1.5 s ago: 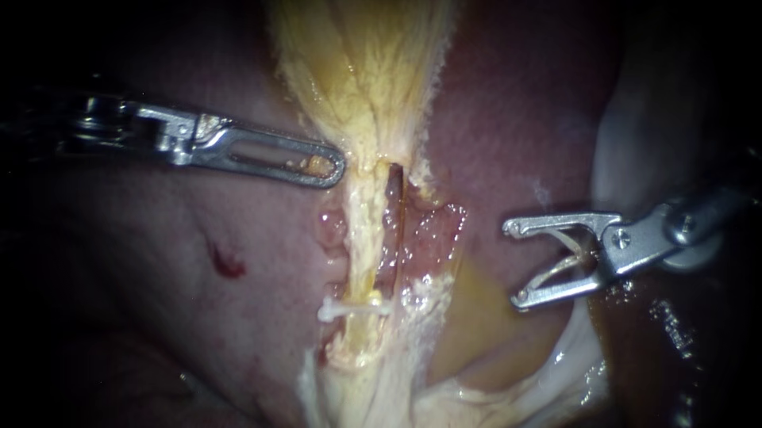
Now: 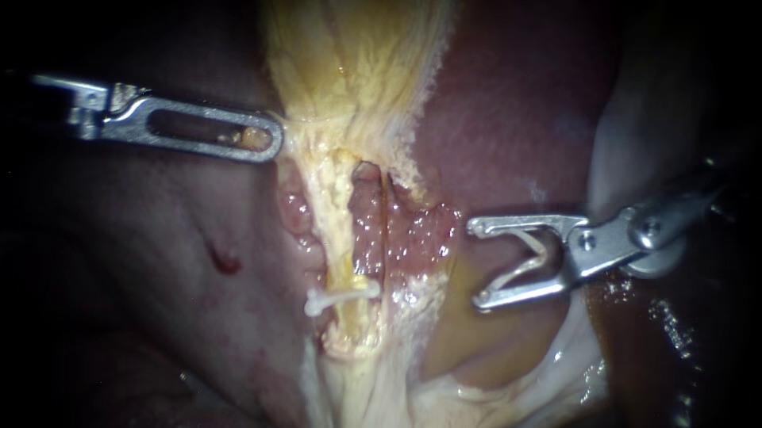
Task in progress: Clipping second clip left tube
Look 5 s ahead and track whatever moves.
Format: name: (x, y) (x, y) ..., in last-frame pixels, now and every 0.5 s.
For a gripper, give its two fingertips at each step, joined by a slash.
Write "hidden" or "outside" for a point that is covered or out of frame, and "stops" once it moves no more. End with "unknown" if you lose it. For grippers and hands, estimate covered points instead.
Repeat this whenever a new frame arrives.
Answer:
white surgical clip: (523, 258) (449, 276) (421, 273) (410, 272) (392, 275) (371, 281) (350, 287) (340, 299) (332, 312) (329, 325) (326, 334)
white surgical clip: (342, 296) (342, 296) (342, 296) (342, 296) (340, 298) (337, 300) (335, 303) (329, 310) (325, 319) (323, 332) (322, 342)
yellowish tissue tube: (339, 246) (339, 246) (339, 246) (339, 246) (338, 246) (335, 247) (332, 247) (328, 253) (325, 258) (323, 264) (322, 269)
right gripper: (468, 226)/(475, 302) (401, 245)/(405, 319) (375, 245)/(381, 319) (364, 247)/(370, 314) (351, 250)/(353, 315) (337, 254)/(331, 320) (323, 258)/(310, 326) (298, 275)/(300, 340) (278, 292)/(291, 354) (274, 310)/(289, 365) (271, 325)/(286, 370)

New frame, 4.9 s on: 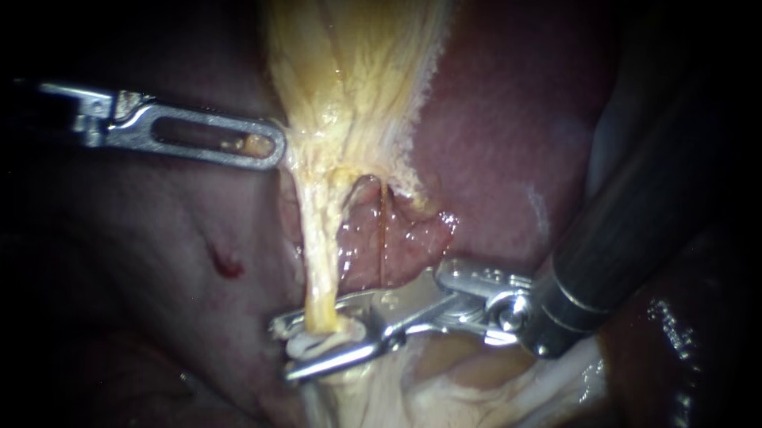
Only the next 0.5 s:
right gripper: (272, 325)/(287, 374) (271, 328)/(280, 353)

